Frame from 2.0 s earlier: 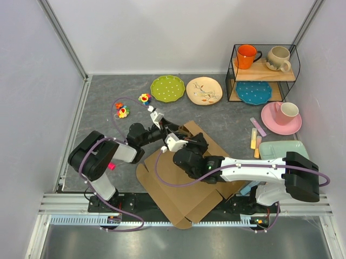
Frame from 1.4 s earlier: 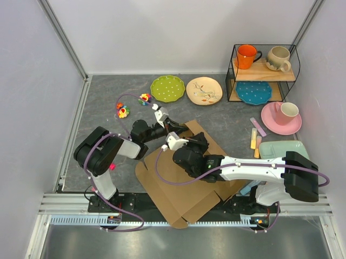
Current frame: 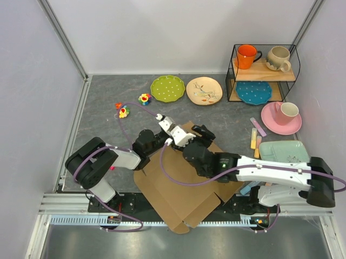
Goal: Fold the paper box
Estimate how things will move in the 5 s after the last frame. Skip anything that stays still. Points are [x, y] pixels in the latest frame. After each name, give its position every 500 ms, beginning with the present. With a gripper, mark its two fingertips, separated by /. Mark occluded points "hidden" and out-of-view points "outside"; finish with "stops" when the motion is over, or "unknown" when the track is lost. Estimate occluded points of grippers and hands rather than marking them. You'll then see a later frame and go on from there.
brown cardboard box: [188, 176] [189, 178] [191, 178] [190, 178] [190, 177] [191, 176] [194, 172] [194, 164] [194, 162] [191, 161] [188, 164]
robot's left gripper: [187, 129]/[187, 129] [184, 129]/[184, 129] [181, 132]/[183, 133] [177, 136]/[179, 137] [176, 134]/[180, 136] [180, 132]/[180, 132] [175, 128]/[175, 128] [163, 130]/[163, 130] [163, 129]/[163, 129] [158, 130]/[158, 130] [158, 129]/[158, 129]
robot's right gripper: [192, 135]/[203, 125] [199, 126]/[220, 117] [192, 123]/[200, 120] [187, 125]/[194, 122] [187, 124]/[193, 122] [188, 124]/[194, 121] [190, 122]/[207, 117] [224, 118]/[244, 120] [227, 141]/[243, 144] [225, 143]/[240, 148] [233, 137]/[239, 140]

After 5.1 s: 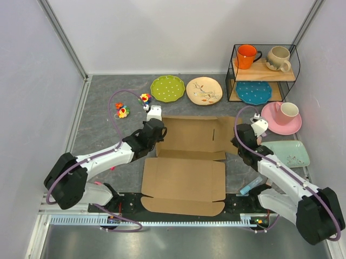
robot's right gripper: [237, 136]/[240, 138] [229, 134]/[242, 141] [218, 150]/[228, 153] [215, 148]/[225, 151] [214, 146]/[219, 147] [206, 147]/[207, 147] [198, 152]/[208, 148] [229, 119]/[244, 123] [226, 134]/[238, 136] [225, 132]/[225, 132] [222, 135]/[223, 135]

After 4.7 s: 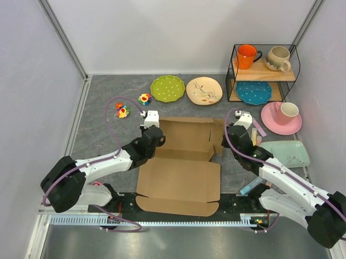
robot's right gripper: [224, 134]/[224, 135] [219, 136]/[222, 136] [218, 121]/[233, 120] [211, 125]/[224, 122] [211, 126]/[213, 125] [208, 127]/[222, 126] [222, 136]/[235, 136] [223, 139]/[231, 139] [226, 136]/[226, 136] [221, 139]/[221, 139] [208, 141]/[211, 140]

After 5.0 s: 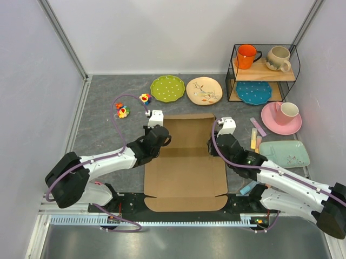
brown cardboard box: [186, 162] [186, 163] [187, 162] [184, 163] [184, 163] [185, 162] [187, 161] [188, 161] [188, 158] [189, 154] [189, 149]
robot's left gripper: [156, 130]/[156, 130] [158, 128]/[158, 128] [157, 129]/[157, 129] [157, 128]/[157, 128] [157, 128]/[157, 128] [157, 128]/[157, 128] [158, 128]/[158, 128] [158, 128]/[158, 128] [158, 127]/[158, 127] [161, 120]/[161, 120] [157, 122]/[157, 122]
robot's right gripper: [208, 142]/[212, 141] [224, 129]/[237, 130] [235, 135]/[241, 138] [215, 137]/[224, 138] [213, 133]/[223, 133] [205, 134]/[215, 134] [214, 131]/[214, 131] [215, 129]/[215, 129] [215, 131]/[215, 131] [218, 125]/[218, 125] [213, 131]/[222, 131]

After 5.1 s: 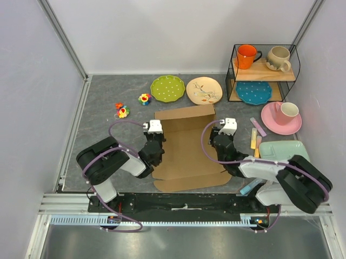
robot's left gripper: [157, 122]/[157, 122] [157, 120]/[157, 120] [160, 121]/[160, 121] [159, 122]/[162, 123] [155, 124]/[166, 127] [151, 127]/[162, 132] [148, 110]/[162, 111] [157, 117]/[167, 117] [155, 118]/[163, 115] [156, 116]/[162, 114] [159, 119]/[163, 118]
robot's right gripper: [213, 132]/[223, 132] [216, 131]/[234, 132] [218, 106]/[234, 111] [210, 107]/[223, 111] [211, 109]/[223, 113] [211, 109]/[224, 113] [211, 109]/[223, 113] [210, 109]/[223, 113] [210, 110]/[223, 113] [210, 112]/[223, 115] [212, 116]/[223, 119]

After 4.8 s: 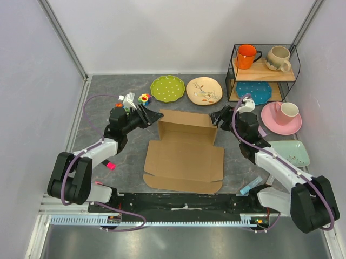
robot's left gripper: [158, 116]/[162, 115] [160, 121]/[163, 119] [158, 121]/[162, 119] [158, 121]/[162, 119] [158, 123]/[161, 121] [158, 124]/[161, 123] [151, 123]/[160, 118] [132, 123]/[144, 118] [123, 141]/[135, 135] [120, 144]/[132, 137] [119, 144]/[131, 137]
robot's right gripper: [211, 114]/[223, 117] [213, 118]/[224, 121] [215, 119]/[229, 123] [214, 121]/[224, 124] [215, 118]/[218, 119] [215, 119]/[220, 120] [216, 117]/[229, 121] [190, 119]/[209, 112] [190, 135]/[202, 122] [186, 134]/[193, 122] [192, 123]/[194, 117]

